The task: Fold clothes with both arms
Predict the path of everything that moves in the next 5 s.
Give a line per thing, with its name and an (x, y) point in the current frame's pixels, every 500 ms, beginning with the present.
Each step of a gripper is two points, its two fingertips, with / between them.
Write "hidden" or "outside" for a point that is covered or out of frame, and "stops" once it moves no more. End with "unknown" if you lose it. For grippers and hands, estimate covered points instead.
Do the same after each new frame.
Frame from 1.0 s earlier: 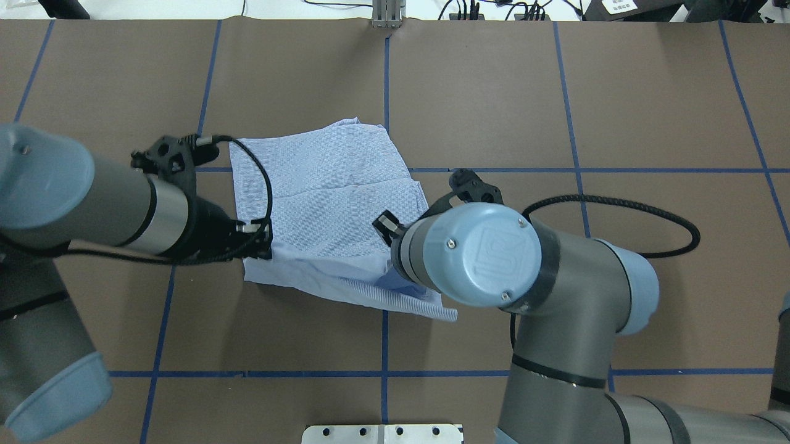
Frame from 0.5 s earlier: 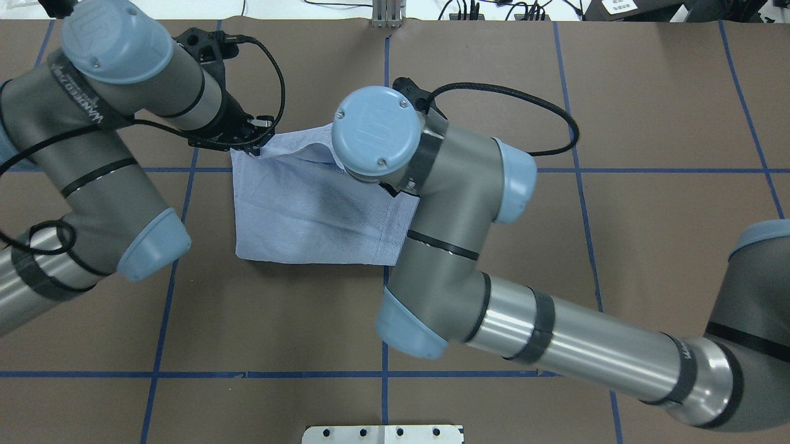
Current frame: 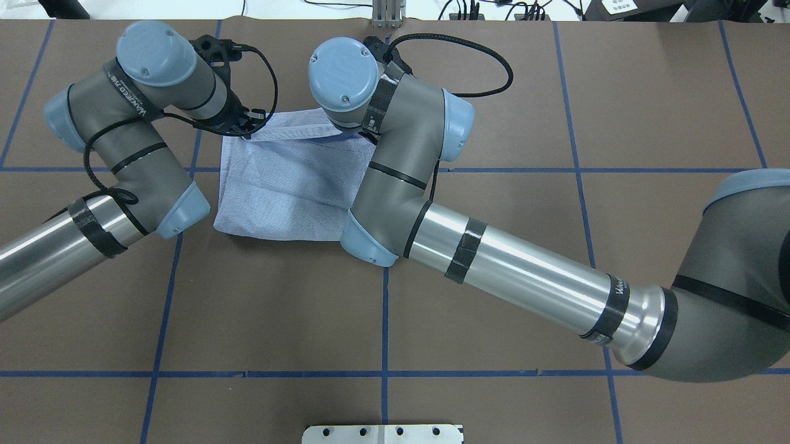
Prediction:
light blue striped shirt: (306, 178) (299, 167) (296, 162) stops
robot's left gripper: (247, 134)/(248, 134) (240, 128)/(240, 128) (215, 109)/(235, 110) (157, 105)/(200, 116) (68, 108)/(113, 130) outside outside outside outside outside outside
robot's right gripper: (352, 123)/(352, 123) (336, 109)/(338, 111) (324, 90)/(361, 108) (361, 82)/(409, 94) (521, 103)/(576, 100) (732, 144)/(786, 130) outside outside outside outside outside

